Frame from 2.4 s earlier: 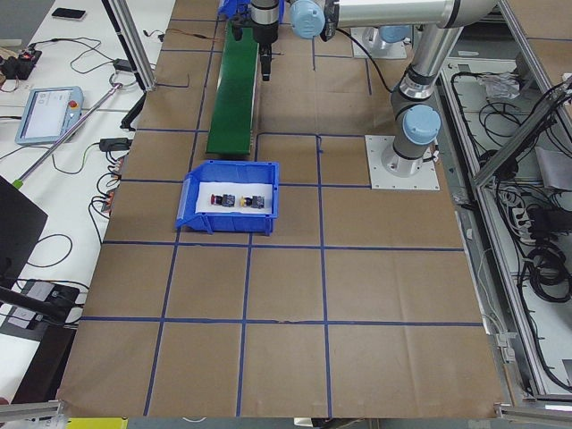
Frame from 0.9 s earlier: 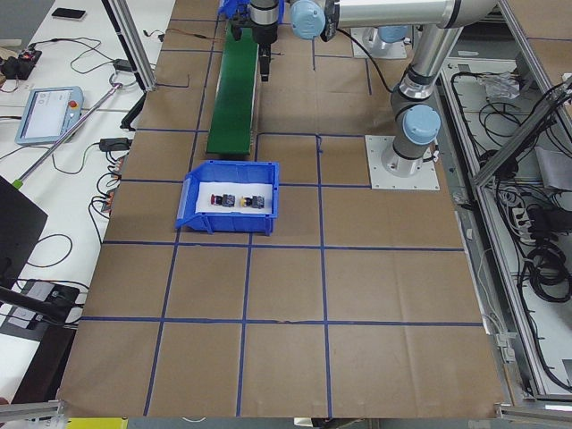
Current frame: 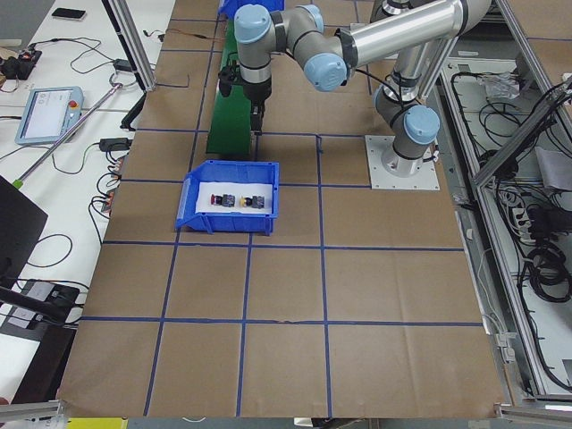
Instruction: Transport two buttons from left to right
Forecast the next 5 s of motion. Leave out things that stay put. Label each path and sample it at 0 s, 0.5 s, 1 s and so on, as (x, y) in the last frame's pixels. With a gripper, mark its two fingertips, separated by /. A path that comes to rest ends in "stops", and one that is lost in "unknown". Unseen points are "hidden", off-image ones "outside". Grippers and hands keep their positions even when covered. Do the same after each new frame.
yellow-capped push button: (252, 202) (252, 202) (252, 202) (252, 202) (252, 202) (252, 202) (252, 202) (250, 197) (245, 179) (241, 161) (239, 132)
robot's left gripper: (258, 133)/(261, 111) (257, 165)/(259, 141) (253, 188)/(254, 165) (254, 202)/(255, 180) (251, 209)/(252, 187) (250, 212)/(251, 190) (251, 211)/(252, 194) (249, 206)/(249, 196) (247, 190)/(248, 180) (243, 173)/(244, 163) (234, 138)/(235, 129)

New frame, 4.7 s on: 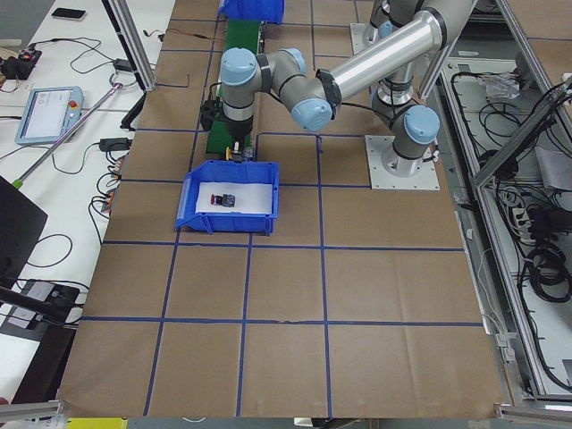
yellow-capped push button: (239, 154) (240, 116) (238, 104) (232, 116) (232, 116) (232, 114) (232, 110) (233, 106) (234, 102) (234, 98) (234, 94)
robot's left gripper: (238, 161)/(240, 151) (235, 120)/(236, 111) (239, 104)/(239, 97) (232, 122)/(233, 115) (229, 123)/(230, 114) (227, 116)/(228, 100) (226, 90)/(228, 73) (216, 104)/(219, 85) (211, 150)/(216, 128) (210, 179)/(215, 155) (208, 195)/(212, 172)

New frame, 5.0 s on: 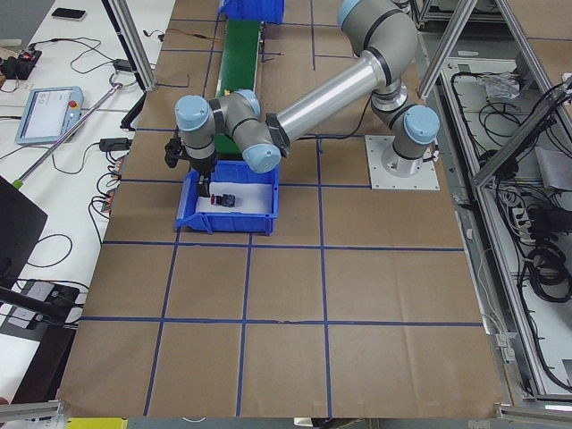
yellow-capped push button: (234, 94) (235, 90) (236, 87) (236, 84) (236, 80) hidden hidden hidden hidden hidden hidden
red-capped push button: (223, 200) (223, 200) (223, 200) (222, 198) (221, 190) (219, 174) (215, 149) (214, 120) (218, 99) (222, 113) (224, 121)
robot's left gripper: (208, 196)/(212, 173) (216, 207)/(220, 185) (221, 211)/(224, 191) (221, 205)/(222, 195) (220, 197)/(222, 187) (219, 182)/(221, 172) (213, 158)/(215, 148) (212, 123)/(213, 114) (217, 106)/(218, 98) (223, 122)/(224, 114) (224, 129)/(224, 121)
robot's right gripper: outside outside outside outside outside outside outside outside outside outside (255, 1)/outside

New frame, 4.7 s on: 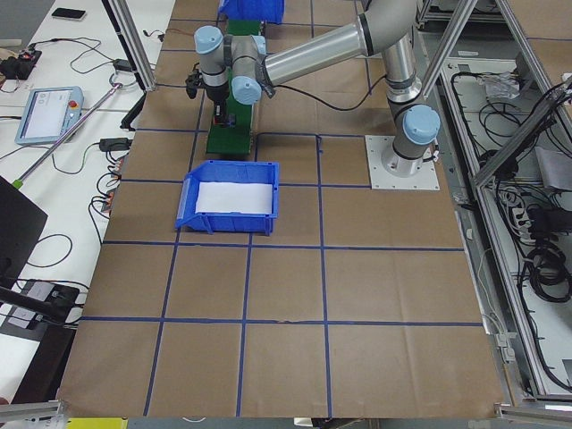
red-capped push button: (224, 120) (224, 123) (224, 123) (224, 121) (224, 119) (225, 115) (226, 111) (226, 106) (227, 102) (228, 98) (228, 94)
robot's left gripper: (224, 126)/(225, 119) (223, 130)/(224, 123) (223, 130)/(223, 123) (216, 126)/(217, 110) (217, 111)/(218, 93) (236, 89)/(236, 72) (254, 78)/(255, 61) (259, 76)/(260, 59) stops
robot's right gripper: outside (251, 6)/outside (241, 20)/(241, 9) (241, 27)/(241, 18) (242, 34)/(242, 24) (243, 41)/(243, 30) (245, 46)/(244, 35) (243, 40)/(243, 33) (243, 4)/outside outside outside

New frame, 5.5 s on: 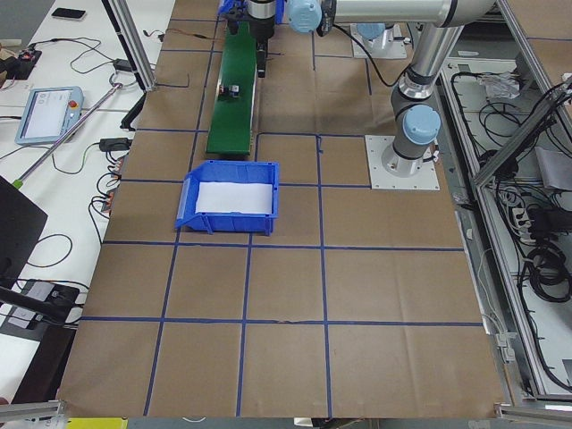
red-capped push button: (229, 90) (229, 87) (229, 83) (230, 79) (231, 75) (232, 70) (232, 67) (233, 63) (233, 60) (233, 56) (234, 53)
robot's right gripper: outside (269, 6)/(269, 1) (268, 7)/outside outside outside outside outside outside (253, 4)/outside (251, 7)/outside (244, 17)/(244, 6)

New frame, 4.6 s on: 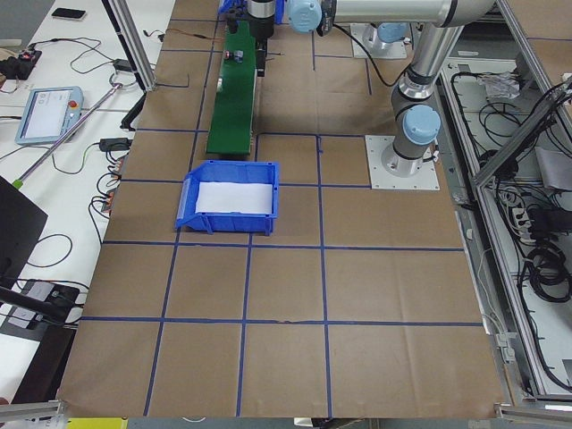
red-capped push button: (233, 55) (234, 52) (234, 49) (235, 46) (235, 43) (236, 39) (236, 36) hidden hidden hidden hidden
robot's right gripper: (250, 8)/outside (243, 18)/(243, 7) (241, 24)/(242, 13) (238, 30)/(240, 20) (237, 38)/(240, 29) (237, 45)/(239, 36) (236, 37)/(237, 32) outside outside outside outside

